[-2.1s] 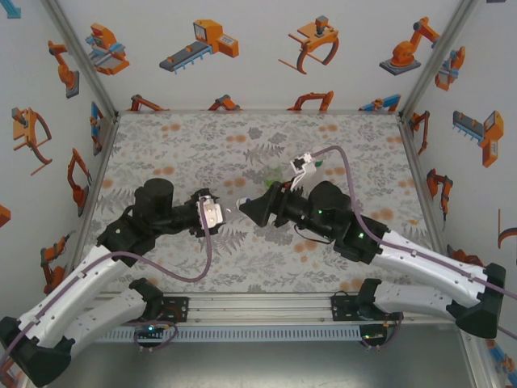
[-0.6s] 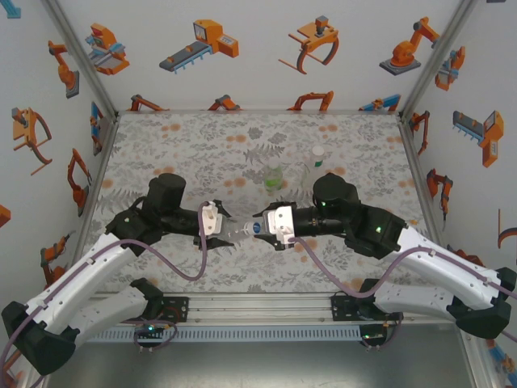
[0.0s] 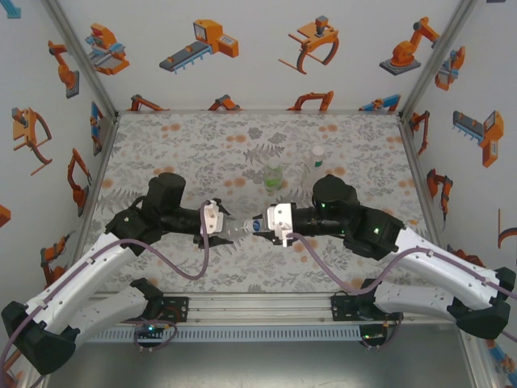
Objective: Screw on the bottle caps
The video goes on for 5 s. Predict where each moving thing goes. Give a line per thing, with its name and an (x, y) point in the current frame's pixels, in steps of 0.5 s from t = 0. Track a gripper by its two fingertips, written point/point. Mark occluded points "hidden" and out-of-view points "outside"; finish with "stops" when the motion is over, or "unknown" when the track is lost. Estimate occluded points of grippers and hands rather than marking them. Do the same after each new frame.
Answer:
clear plastic bottle: (232, 229) (227, 219) (223, 215) (224, 215) (226, 217) (230, 222) (231, 227) (231, 228) (231, 228) (228, 225) (223, 216)
blue and white bottle cap: (253, 226) (247, 214) (243, 209) (244, 208) (246, 211) (250, 218) (251, 224) (251, 226) (251, 225) (248, 221) (242, 210)
robot's left gripper: (239, 220)/(237, 240) (232, 210)/(233, 229) (228, 206)/(231, 225) (230, 204)/(233, 223) (232, 205)/(234, 225) (236, 212)/(236, 232) (238, 220)/(236, 239) (238, 220)/(236, 240) (238, 220)/(236, 240) (234, 216)/(234, 236) (227, 205)/(230, 224)
robot's right gripper: (249, 233)/(248, 219) (245, 209)/(250, 198) (248, 192)/(254, 192) (249, 190)/(258, 190) (256, 187)/(270, 180) (251, 222)/(255, 199) (247, 234)/(247, 213) (247, 234)/(247, 215) (246, 232)/(246, 218) (244, 220)/(247, 207) (248, 192)/(254, 191)

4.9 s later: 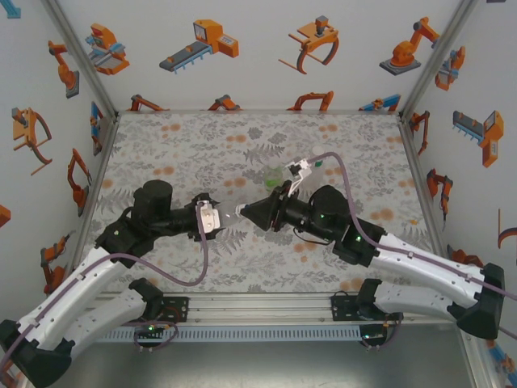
clear plastic bottle: (223, 217) (222, 213) (225, 216) (228, 219) (228, 220) (229, 223) (231, 227) (231, 229) (231, 229) (230, 229) (224, 222)
blue and white bottle cap: (242, 211) (242, 206) (247, 210) (248, 214) (249, 215) (250, 219) (251, 224) (252, 226) (252, 226) (251, 227) (243, 217)
robot's left gripper: (228, 206)/(231, 226) (227, 202)/(231, 221) (232, 206)/(234, 226) (234, 210)/(235, 229) (234, 211)/(235, 230) (235, 213)/(235, 233) (238, 219)/(237, 239) (239, 221)/(237, 241) (239, 221)/(237, 241) (239, 222)/(236, 242) (231, 213)/(232, 232)
robot's right gripper: (247, 195)/(253, 192) (251, 187)/(256, 189) (259, 183)/(270, 179) (256, 194)/(266, 180) (255, 196)/(266, 180) (253, 215)/(259, 194) (253, 234)/(253, 213) (251, 238)/(249, 216) (248, 238)/(246, 219) (246, 236)/(245, 222) (242, 213)/(246, 202)

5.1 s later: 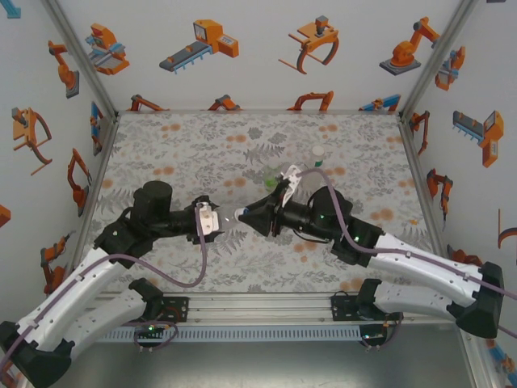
blue and white bottle cap: (242, 214) (241, 207) (246, 213) (250, 221) (250, 222) (250, 223) (250, 222) (248, 219) (240, 206) (241, 206) (246, 214)
robot's left gripper: (228, 210)/(230, 229) (226, 203)/(229, 222) (233, 209)/(235, 228) (237, 215)/(236, 235) (237, 216)/(236, 236) (237, 217)/(236, 237) (237, 217)/(236, 237) (235, 214)/(235, 233) (225, 203)/(229, 222) (227, 202)/(231, 221) (235, 211)/(236, 231)
robot's right gripper: (242, 204)/(247, 196) (247, 189)/(253, 188) (256, 202)/(266, 188) (253, 233)/(254, 211) (248, 235)/(248, 214) (246, 234)/(245, 216) (245, 232)/(244, 215) (243, 220)/(245, 207) (244, 189)/(250, 188) (246, 186)/(255, 184) (253, 205)/(260, 191)

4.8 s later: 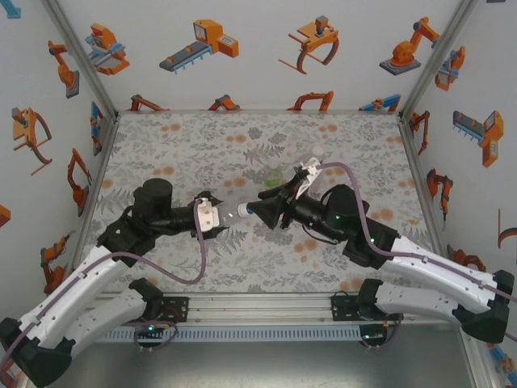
clear plastic bottle: (225, 215) (229, 223) (230, 227) (230, 228) (229, 225) (224, 218) (222, 216) (226, 218) (230, 220) (234, 223) (235, 225)
blue and white bottle cap: (245, 209) (249, 220) (250, 225) (250, 226) (248, 221) (243, 213) (243, 210) (244, 213) (246, 218) (248, 223) (248, 226)
robot's left gripper: (231, 205)/(234, 225) (238, 216)/(237, 236) (238, 220)/(237, 240) (238, 220)/(236, 240) (236, 217)/(235, 237) (228, 208)/(231, 227) (226, 203)/(229, 222) (236, 215)/(236, 235) (244, 213)/(241, 236) (246, 216)/(242, 239) (247, 218)/(242, 241)
robot's right gripper: (253, 191)/(262, 182) (253, 227)/(255, 209) (247, 238)/(246, 216) (246, 235)/(245, 219) (244, 226)/(245, 212) (242, 199)/(248, 193) (244, 188)/(251, 188) (256, 201)/(263, 187) (251, 234)/(251, 208) (249, 233)/(248, 214) (249, 239)/(247, 217)

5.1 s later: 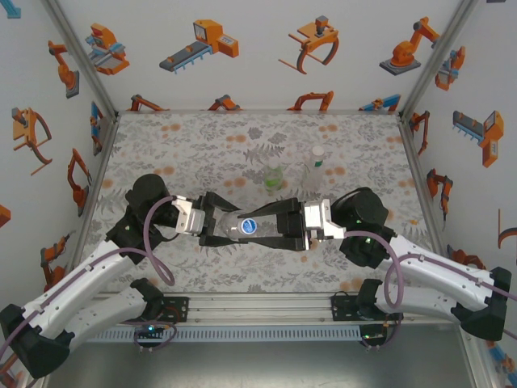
clear plastic bottle: (235, 225) (235, 226) (237, 216) (232, 179) (229, 163) (236, 168) (239, 181) (239, 200) (238, 219) (239, 220) (240, 209)
blue and white bottle cap: (248, 226) (249, 227) (250, 216) (240, 173) (238, 151) (246, 155) (248, 171) (246, 194) (244, 217) (245, 218) (246, 205)
robot's left gripper: (247, 218)/(242, 241) (247, 219)/(242, 242) (248, 207)/(245, 231) (241, 168)/(249, 189) (234, 150)/(247, 167) (242, 154)/(253, 172) (253, 181)/(257, 202) (254, 210)/(248, 234) stops
robot's right gripper: (249, 239)/(248, 217) (249, 237)/(248, 219) (249, 223)/(250, 206) (238, 174)/(247, 161) (234, 145)/(248, 140) (244, 169)/(264, 154) (263, 194)/(273, 166) (253, 222)/(251, 196) (250, 218)/(247, 202) (252, 224)/(248, 202) (252, 218)/(250, 201)

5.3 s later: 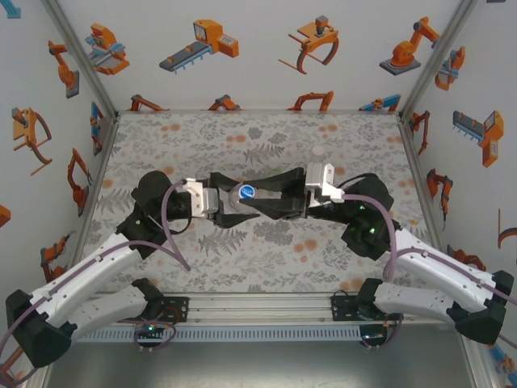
clear plastic bottle: (240, 197) (239, 171) (241, 179) (233, 185) (230, 190) (229, 192) (227, 193) (248, 192) (270, 192) (291, 191) (292, 183)
blue and white bottle cap: (246, 192) (251, 158) (254, 166) (246, 175) (243, 182) (242, 183) (241, 184) (258, 182) (276, 179) (293, 176) (293, 171)
robot's left gripper: (255, 190)/(256, 213) (249, 163)/(259, 179) (249, 172)/(257, 190) (236, 178)/(242, 196) (235, 187)/(240, 204) (232, 187)/(237, 204) (230, 185)/(236, 202) (229, 183)/(236, 204) (226, 176)/(237, 204) stops
robot's right gripper: (249, 192)/(252, 177) (251, 148)/(260, 141) (255, 148)/(270, 141) (275, 153)/(292, 152) (249, 164)/(263, 166) (241, 167)/(251, 169) (237, 170)/(247, 171) (240, 170)/(247, 171) (270, 177)/(279, 178) (285, 178)/(295, 177) (284, 175)/(295, 174)

